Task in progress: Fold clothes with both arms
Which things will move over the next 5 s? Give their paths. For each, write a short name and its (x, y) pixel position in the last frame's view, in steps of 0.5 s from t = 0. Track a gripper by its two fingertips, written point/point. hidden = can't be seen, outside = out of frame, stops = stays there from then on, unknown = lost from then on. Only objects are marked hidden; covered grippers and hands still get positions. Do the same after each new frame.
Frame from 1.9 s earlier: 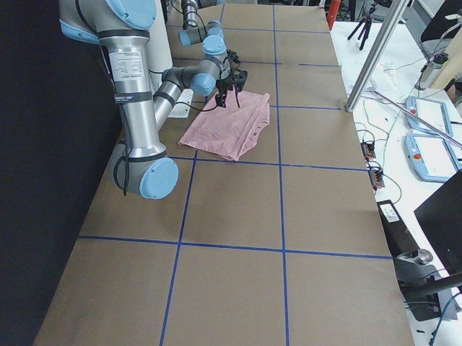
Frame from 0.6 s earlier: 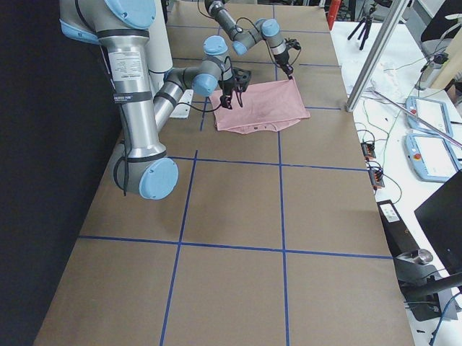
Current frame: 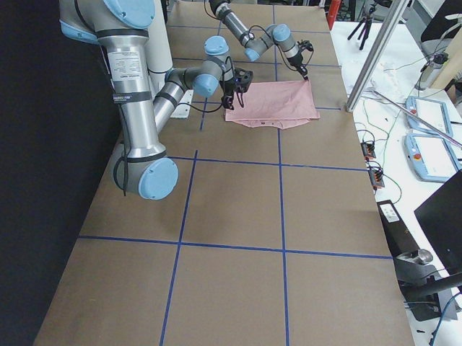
robot's left gripper: (306, 80)/(306, 80) (302, 74)/(307, 80) (270, 64)/(276, 69) (232, 74)/(241, 80) (220, 80)/(228, 86) (219, 82)/(227, 88) (220, 83)/(227, 88) (224, 86)/(225, 86) (225, 84)/(225, 84) stops
robot's right gripper: (239, 93)/(232, 109) (241, 94)/(234, 110) (245, 91)/(238, 106) (245, 93)/(238, 108) (245, 92)/(239, 108) (247, 92)/(240, 108) (247, 92)/(240, 108) (247, 91)/(240, 107) (247, 94)/(240, 109) (247, 103)/(238, 115) (241, 108)/(231, 119)

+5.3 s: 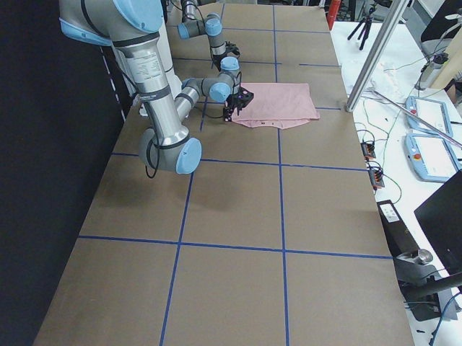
robot's left gripper: (226, 82)/(226, 83) (227, 82)/(227, 82) (227, 82)/(227, 82) (228, 82)/(228, 82) (228, 81)/(229, 81) (226, 78)/(226, 78) (214, 73)/(214, 73) (222, 69)/(222, 69) (241, 71)/(241, 71) (249, 72)/(249, 72) (284, 72)/(285, 72)
robot's right gripper: (239, 111)/(230, 121) (237, 114)/(228, 124) (235, 116)/(228, 124) (233, 119)/(231, 121) (233, 117)/(233, 117) (231, 111)/(231, 111) (222, 105)/(222, 105) (229, 102)/(228, 103) (247, 105)/(247, 106) (256, 106)/(255, 107) (293, 109)/(292, 110)

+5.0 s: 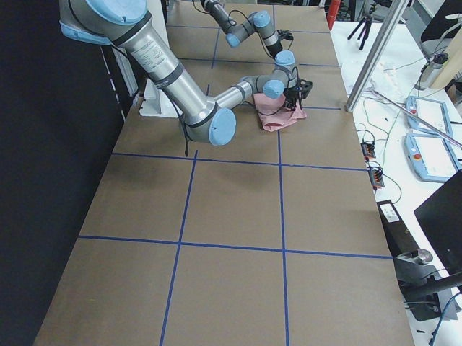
robot's left gripper: (284, 71)/(285, 72) (294, 61)/(300, 65) (295, 50)/(299, 55) (295, 19)/(296, 26) outside/(282, 1) outside outside outside/(254, 4) stops
robot's right gripper: (293, 109)/(292, 110) (314, 105)/(309, 115) (331, 112)/(326, 126) (335, 152)/(338, 169) (307, 191)/(313, 215) (272, 201)/(277, 227) (259, 211)/(262, 237) (254, 218)/(255, 245) (253, 228)/(255, 255) (258, 229)/(258, 256) (263, 219)/(261, 244)

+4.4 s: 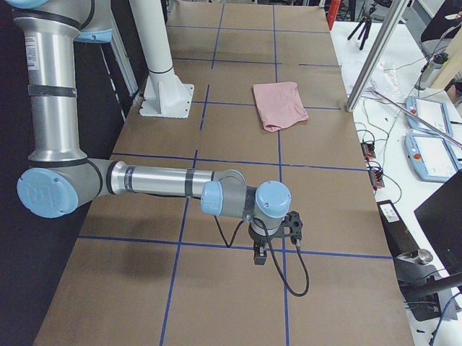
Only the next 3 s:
robot's right gripper: (257, 230)/(257, 257) (263, 219)/(261, 244) stops

